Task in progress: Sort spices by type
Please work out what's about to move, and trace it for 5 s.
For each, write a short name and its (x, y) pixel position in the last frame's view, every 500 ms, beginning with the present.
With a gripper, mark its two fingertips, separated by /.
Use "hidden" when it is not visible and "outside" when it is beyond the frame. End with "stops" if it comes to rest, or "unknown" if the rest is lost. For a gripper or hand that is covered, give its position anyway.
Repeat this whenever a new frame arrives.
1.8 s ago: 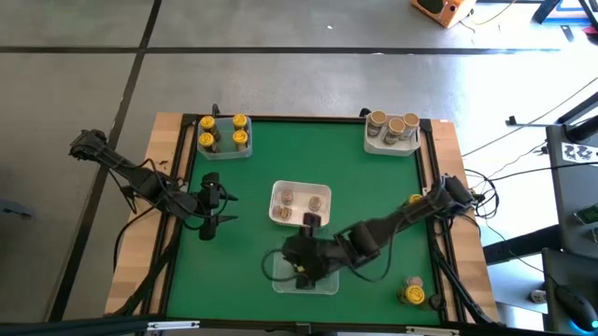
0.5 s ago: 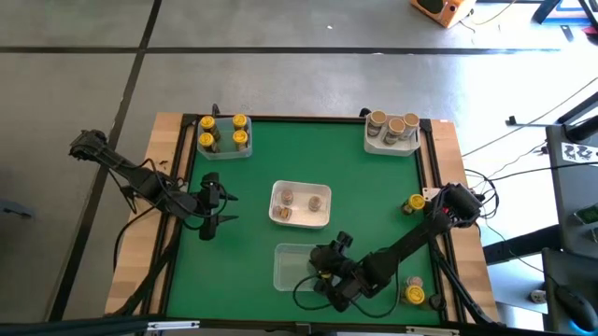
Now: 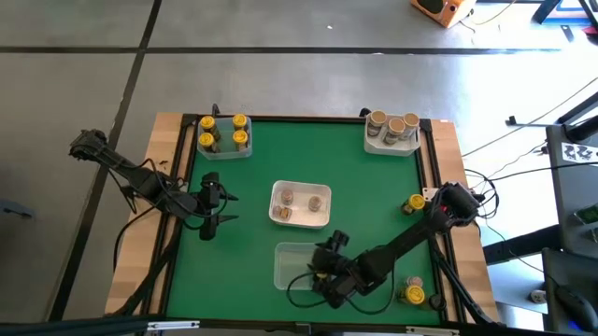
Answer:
black-lidded spice jar: (435, 301) (435, 301) (435, 301) hidden hidden hidden hidden hidden hidden (369, 308) hidden
robot's right gripper: (308, 263)/(316, 245) (334, 254)/(342, 234) (382, 268)/(394, 251) (413, 301)/(431, 288) (427, 314)/(441, 297) (435, 314)/(444, 294) (433, 311)/(440, 291) (433, 315)/(438, 301) (428, 332)/(437, 319) (356, 306)/(364, 293) (323, 292)/(329, 279)

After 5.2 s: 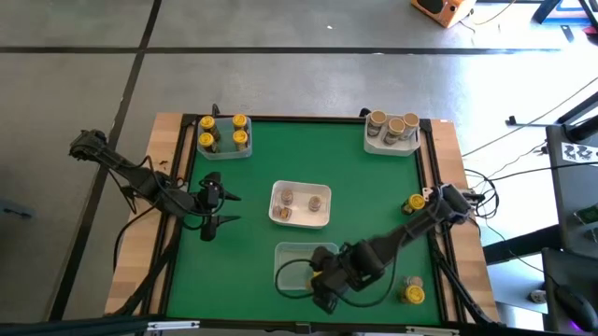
robot's right gripper: (324, 289)/(331, 277) (327, 279)/(335, 268) (327, 285)/(336, 271) (319, 286)/(328, 272) (348, 261)/(360, 248) (370, 231)/(383, 221) (389, 211)/(402, 204) (392, 204)/(412, 195) (400, 204)/(421, 197) (399, 209)/(418, 202) (389, 210)/(400, 206)

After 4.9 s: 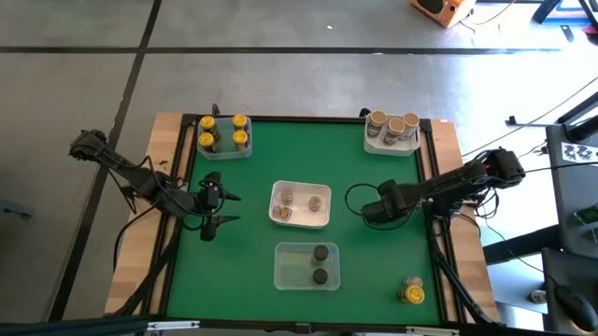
yellow-lidded jar of dark spice: hidden hidden hidden (292, 189) (267, 180) hidden hidden hidden hidden hidden hidden
robot's left gripper: (241, 201)/(240, 217) (241, 200)/(240, 217) (242, 200)/(240, 217) (241, 197)/(241, 213) (241, 195)/(241, 211) (241, 187)/(242, 204) (244, 173)/(247, 189) (243, 167)/(248, 182) stops
robot's right gripper: (391, 210)/(403, 206) (365, 202)/(376, 197) (318, 195)/(326, 187) (288, 192)/(295, 183) (260, 183)/(266, 173) (268, 169)/(273, 159) (272, 174)/(277, 164) stops

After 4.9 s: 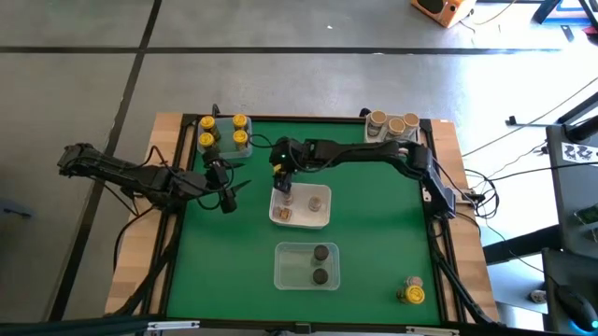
yellow-lidded jar of dark spice: hidden (286, 171) (286, 171) (286, 171) (286, 171) (286, 171) (286, 171) (278, 163) (246, 132) (232, 123) (227, 125)
robot's left gripper: (245, 165)/(250, 181) (244, 162)/(251, 177) (265, 153)/(272, 171) (283, 151)/(291, 169) (281, 153)/(292, 169) (282, 156)/(292, 171) (282, 159)/(291, 173) (281, 155)/(287, 166) (242, 123)/(252, 134) (213, 107)/(226, 115) (220, 116)/(232, 122)
robot's right gripper: (273, 177)/(279, 163) (272, 172)/(278, 151) (298, 167)/(306, 147) (326, 171)/(338, 155) stops

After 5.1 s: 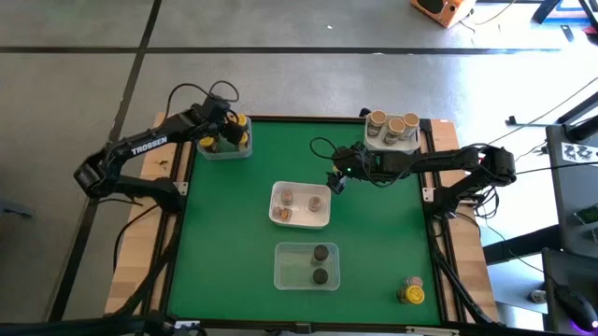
robot's left gripper: (220, 117)/(231, 123) (222, 124)/(234, 130) (221, 124)/(234, 131) (220, 124)/(232, 130) (214, 115)/(233, 127) (231, 122)/(246, 140) (247, 162)/(253, 184) (248, 177)/(252, 199) (249, 183)/(250, 206) (249, 196)/(248, 219) (247, 205)/(244, 229)
robot's right gripper: (327, 172)/(339, 157) (325, 171)/(338, 156) (325, 172)/(338, 156) (325, 172)/(338, 156) (325, 172)/(337, 156) (323, 174)/(335, 158) (326, 191)/(336, 174) (346, 232)/(359, 215) (379, 277)/(401, 269) (399, 303)/(424, 298) (398, 299)/(422, 295)

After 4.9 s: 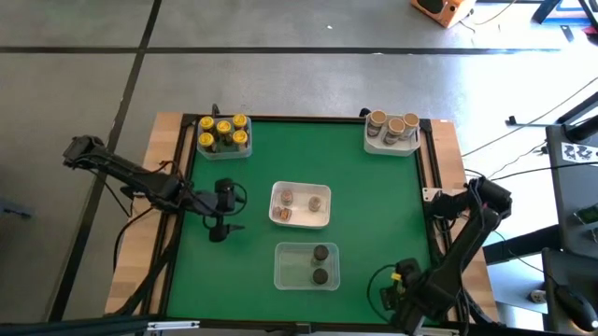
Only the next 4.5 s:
yellow-lidded jar of brown spice: hidden hidden hidden (325, 229) (294, 164) hidden hidden hidden hidden (302, 164)
robot's left gripper: (247, 203)/(245, 227) (246, 209)/(242, 233) (246, 210)/(242, 234) (245, 210)/(243, 234) (248, 195)/(247, 220) (248, 185)/(250, 209) (248, 181)/(253, 204) (249, 181)/(254, 203) (253, 166)/(261, 188) (277, 154)/(287, 175)
robot's right gripper: (399, 298)/(423, 294) (397, 300)/(412, 297) (387, 291)/(401, 286) (332, 241)/(343, 230) (301, 177)/(308, 165) (308, 155)/(315, 146) (308, 170)/(315, 160) (302, 172)/(311, 159) (320, 165)/(330, 147) (349, 175)/(362, 159)

